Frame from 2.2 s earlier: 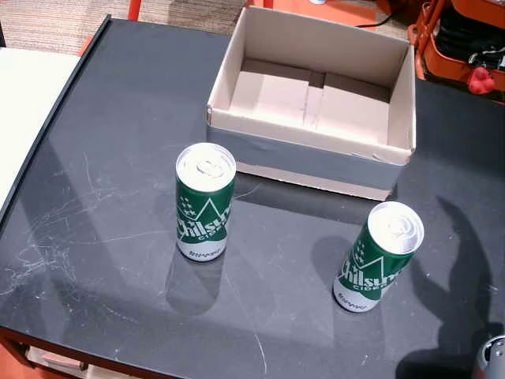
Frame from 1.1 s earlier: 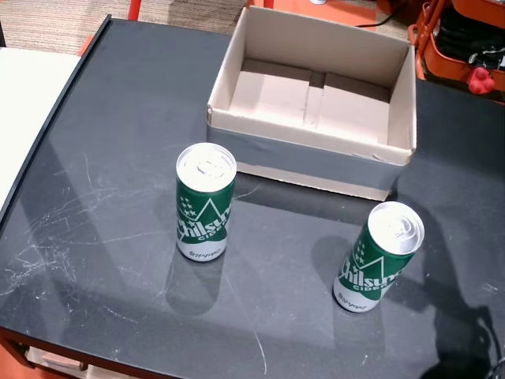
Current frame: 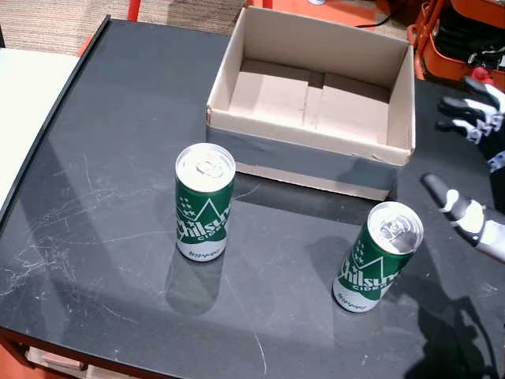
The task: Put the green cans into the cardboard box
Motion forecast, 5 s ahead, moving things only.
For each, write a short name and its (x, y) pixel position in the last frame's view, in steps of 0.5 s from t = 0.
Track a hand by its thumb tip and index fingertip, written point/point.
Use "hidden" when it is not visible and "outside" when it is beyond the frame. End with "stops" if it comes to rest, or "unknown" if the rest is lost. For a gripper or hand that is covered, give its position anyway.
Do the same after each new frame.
green soda can: (377, 257) (377, 257) (377, 257) (377, 257) (377, 257) (377, 257) (377, 257) (380, 255) (381, 254) (380, 252) (380, 239)
right robot hand: (425, 178)/(465, 80) (406, 192)/(442, 91) (398, 201)/(427, 101) (396, 206)/(416, 117) (388, 214)/(402, 138) (371, 229)/(377, 162) (355, 240)/(360, 170) (346, 249)/(350, 182) (333, 260)/(335, 202) (327, 265)/(331, 221) (324, 255)/(335, 226)

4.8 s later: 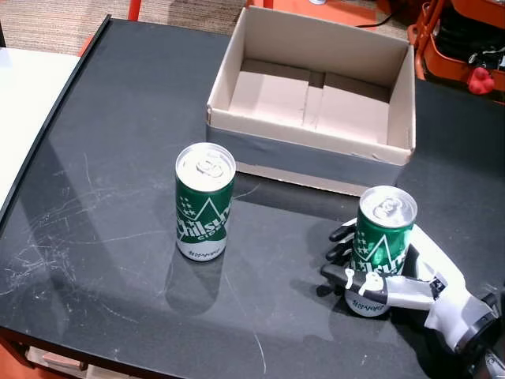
green soda can: (379, 251) (382, 222) (386, 192) hidden hidden hidden hidden (346, 16) (336, 48) (332, 48) (315, 65)
right robot hand: (323, 270)/(331, 238) (326, 233)/(341, 208) (328, 195)/(351, 178) outside outside outside outside (338, 47)/(332, 7) (335, 79)/(324, 19) (333, 83)/(319, 14) (331, 88)/(309, 13)

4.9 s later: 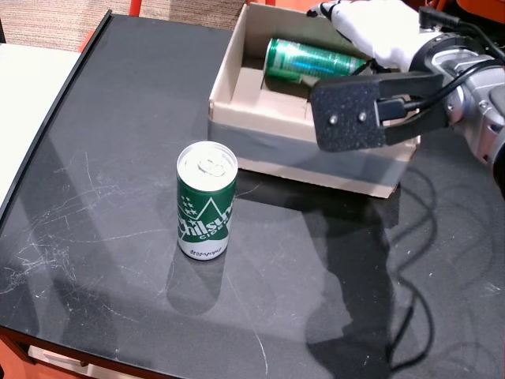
left robot hand: outside outside outside outside outside outside (131, 99)/(107, 0) (149, 82)/(130, 0) (198, 103)/(195, 0) (254, 135)/(268, 0) (274, 168)/(299, 23)

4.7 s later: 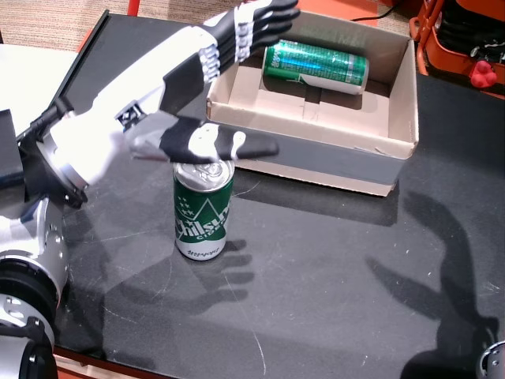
left robot hand: (276, 148)/(297, 0) (273, 181)/(301, 39) (266, 195)/(294, 63) (245, 129)/(251, 28) (229, 83)/(221, 2) (236, 118)/(243, 14) (236, 145)/(248, 45) (237, 168)/(252, 60) (236, 171)/(250, 66) (236, 184)/(249, 78) (239, 184)/(252, 80)

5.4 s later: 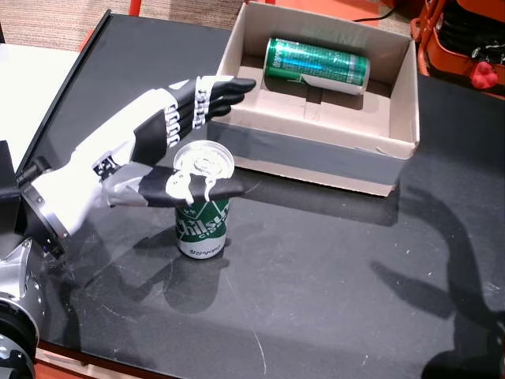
green soda can: (204, 201) (204, 201) (204, 201) (207, 203) (229, 217) (243, 227) (245, 229) (253, 233) (266, 239) (272, 241) (273, 242)
left robot hand: (243, 187)/(254, 83) (238, 188)/(248, 90) (241, 197)/(251, 100) (245, 206)/(257, 113) (271, 210)/(286, 116) (274, 222)/(295, 134) (271, 238)/(287, 154) (285, 244)/(298, 162) (311, 235)/(322, 151) (315, 235)/(328, 151) (302, 261)/(320, 171)

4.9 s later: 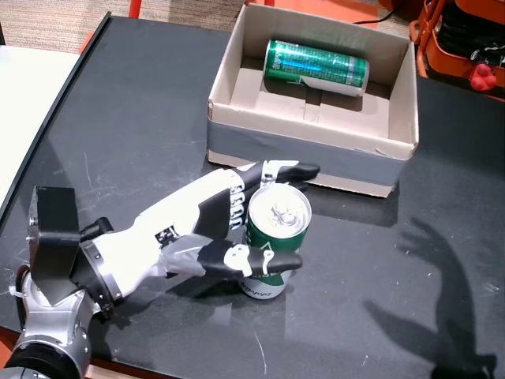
green soda can: (272, 242) (275, 243) (278, 245) (281, 246) (270, 236) (261, 223) (216, 136) hidden hidden (338, 21) (314, 65)
left robot hand: (300, 261)/(318, 169) (311, 264)/(327, 180) (322, 267)/(335, 191) (333, 271)/(344, 201) (311, 258)/(306, 217) (296, 239)/(284, 215) (231, 172)/(241, 118) outside outside (335, 63)/(355, 12) (342, 65)/(362, 5)

